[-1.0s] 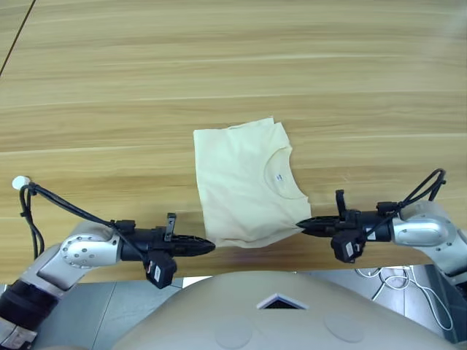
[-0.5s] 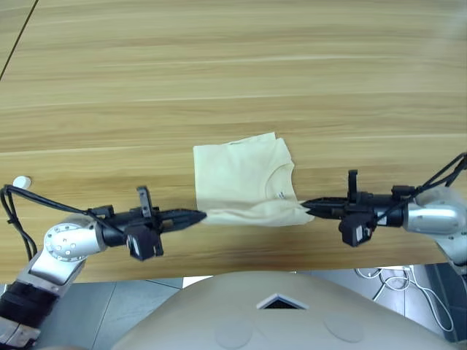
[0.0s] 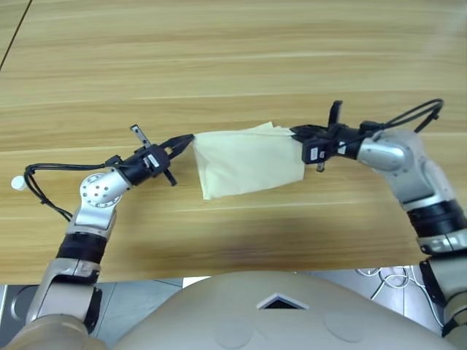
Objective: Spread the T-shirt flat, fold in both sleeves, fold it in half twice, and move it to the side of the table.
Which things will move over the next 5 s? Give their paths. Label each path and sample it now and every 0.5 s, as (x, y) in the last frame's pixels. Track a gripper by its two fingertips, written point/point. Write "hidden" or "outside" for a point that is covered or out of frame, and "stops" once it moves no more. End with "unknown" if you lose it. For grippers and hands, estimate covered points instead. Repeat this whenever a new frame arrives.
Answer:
pale yellow T-shirt: (248, 159) (239, 150) (240, 145) (240, 145) (303, 93) (329, 73) (332, 75) (334, 77) (367, 97) (403, 125) (405, 128)
left gripper: (193, 134)/(194, 136) (190, 131)/(191, 133) (180, 116)/(188, 128) (40, 42)/(84, 42) (54, 53)/(95, 51) (62, 61)/(101, 59) (67, 67)/(105, 65) (71, 71)/(109, 69) (76, 72)/(114, 71) (79, 73)/(116, 71) (93, 75)/(128, 75)
right gripper: (291, 136)/(290, 129) (266, 125)/(264, 119) (282, 77)/(303, 61) (225, 166)/(227, 125) (303, 118)/(327, 96) (329, 92)/(365, 75) (322, 81)/(362, 60) (322, 94)/(356, 65) (379, 125)/(404, 88) (420, 156)/(442, 118) (405, 120)/(432, 76)

